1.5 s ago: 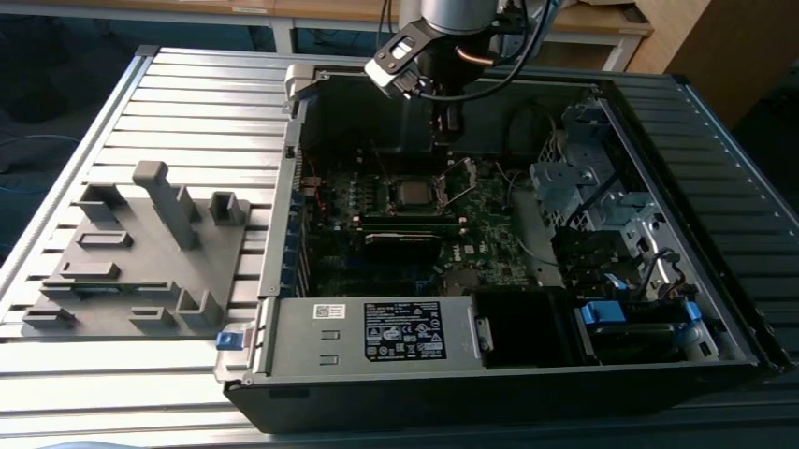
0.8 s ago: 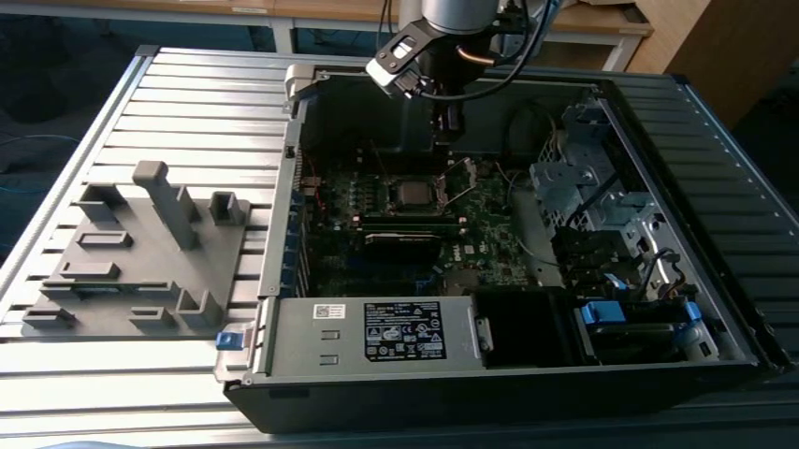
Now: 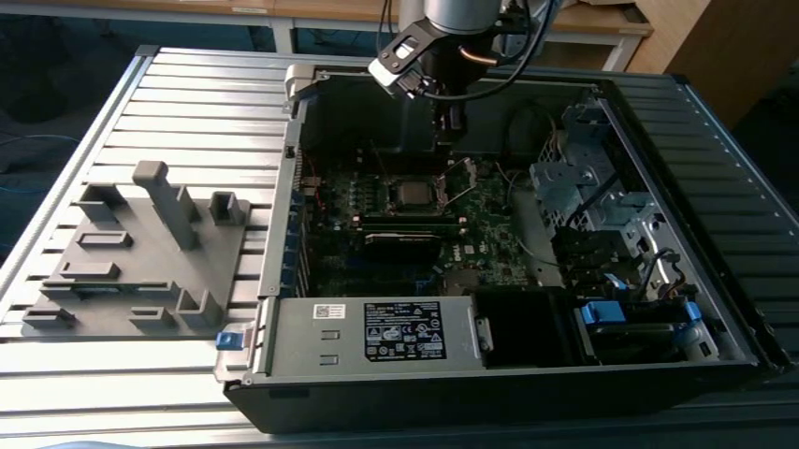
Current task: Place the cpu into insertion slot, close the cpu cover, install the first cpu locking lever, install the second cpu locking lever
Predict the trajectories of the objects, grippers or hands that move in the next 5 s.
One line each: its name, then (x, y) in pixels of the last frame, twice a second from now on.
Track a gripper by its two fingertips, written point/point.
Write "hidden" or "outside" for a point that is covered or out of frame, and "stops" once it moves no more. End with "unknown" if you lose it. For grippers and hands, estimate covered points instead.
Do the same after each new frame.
gripper: (442, 156)/(442, 156) (446, 156)/(446, 156) (450, 156)/(450, 156) (456, 156)/(456, 156) (460, 156)/(460, 155) (465, 156)/(465, 155) (470, 155)/(470, 155) (476, 155)/(476, 155) (480, 155)/(480, 155) (484, 154)/(484, 154) (488, 153)/(488, 153)

